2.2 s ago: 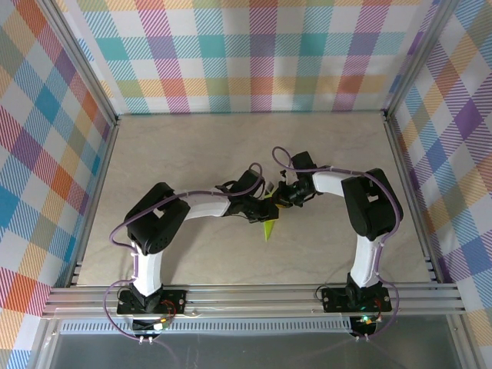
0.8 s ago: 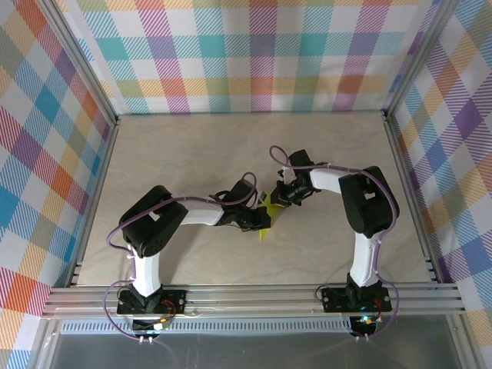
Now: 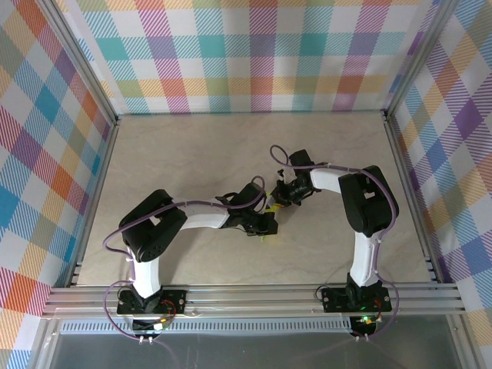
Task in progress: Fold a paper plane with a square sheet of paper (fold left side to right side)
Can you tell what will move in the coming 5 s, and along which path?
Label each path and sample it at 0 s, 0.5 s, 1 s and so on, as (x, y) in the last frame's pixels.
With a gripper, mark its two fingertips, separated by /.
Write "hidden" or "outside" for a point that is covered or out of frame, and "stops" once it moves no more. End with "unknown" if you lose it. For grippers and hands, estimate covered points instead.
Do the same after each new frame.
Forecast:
robot's left gripper: (276, 232)/(276, 232) (274, 230)/(274, 230) (273, 232)/(273, 232) (271, 234)/(271, 234) (270, 237)/(270, 237) (269, 240)/(269, 240) (270, 234)/(270, 234) (273, 225)/(273, 225) (270, 229)/(270, 229) (268, 229)/(268, 229) (249, 204)/(258, 204)
robot's right gripper: (272, 205)/(272, 205) (271, 205)/(272, 205) (271, 205)/(272, 205) (271, 205)/(272, 205) (271, 206)/(271, 206) (270, 206)/(271, 206) (270, 207)/(270, 207) (270, 207)/(270, 207) (269, 206)/(270, 206) (268, 204)/(269, 204) (272, 191)/(277, 192)

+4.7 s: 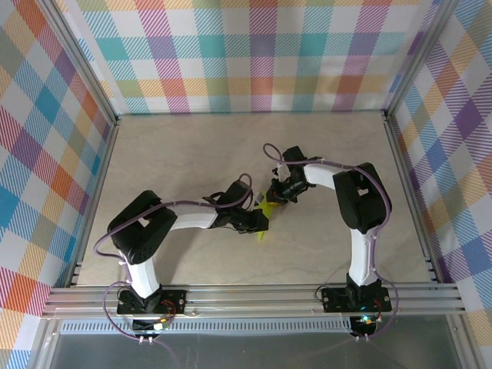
lime green paper plane: (264, 211) (266, 210) (267, 210) (268, 209) (273, 201) (276, 194) (270, 200) stops
robot's left gripper: (267, 228)/(268, 228) (244, 203)/(254, 203) (214, 203)/(230, 202) (207, 202)/(224, 200) (196, 191)/(220, 190) (197, 167)/(225, 179) (213, 177)/(235, 196) stops
robot's right gripper: (269, 203)/(269, 204) (271, 192)/(279, 193) (256, 211)/(271, 207) (264, 209)/(271, 206) (276, 202)/(277, 202) (285, 193)/(285, 193) (276, 199)/(276, 199) (275, 201)/(277, 202) (277, 200)/(283, 202) (278, 200)/(284, 202) (277, 206)/(281, 208)

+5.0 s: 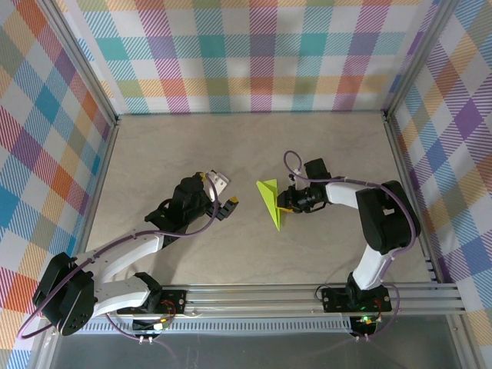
lime green paper plane: (271, 201) (272, 198) (273, 196) (273, 198) (272, 201) (271, 201) (268, 201) (264, 204) (260, 208) (262, 198) (267, 184)
robot's right gripper: (277, 206)/(281, 208) (276, 209)/(280, 210) (278, 206)/(278, 206) (276, 206)/(276, 206) (273, 208)/(276, 207) (270, 209)/(273, 208) (269, 210)/(272, 209) (265, 213)/(267, 212) (261, 215)/(263, 214) (262, 213)/(263, 213) (275, 178)/(276, 178)

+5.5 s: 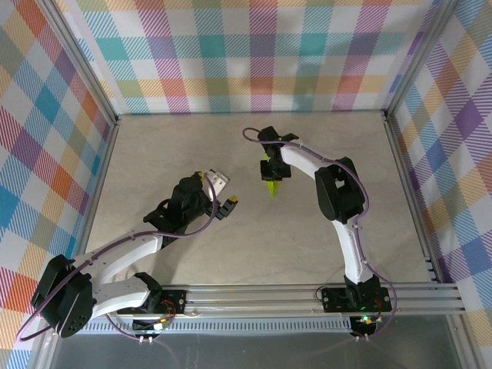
robot's left gripper: (209, 177)/(232, 196) (209, 177)/(232, 196) (209, 177)/(232, 196) (209, 177)/(232, 196) (209, 177)/(232, 196) (209, 176)/(232, 195) (197, 168)/(223, 184) (187, 156)/(217, 169) (172, 181)/(201, 186) (153, 184)/(182, 184) (154, 186)/(182, 186)
robot's right gripper: (272, 180)/(273, 180) (266, 180)/(277, 179) (272, 178)/(282, 177) (273, 177)/(283, 176) (271, 177)/(282, 176) (273, 172)/(289, 171) (295, 180)/(323, 178) (335, 186)/(364, 192) (343, 195)/(369, 202) (331, 179)/(356, 181) (326, 180)/(351, 179)

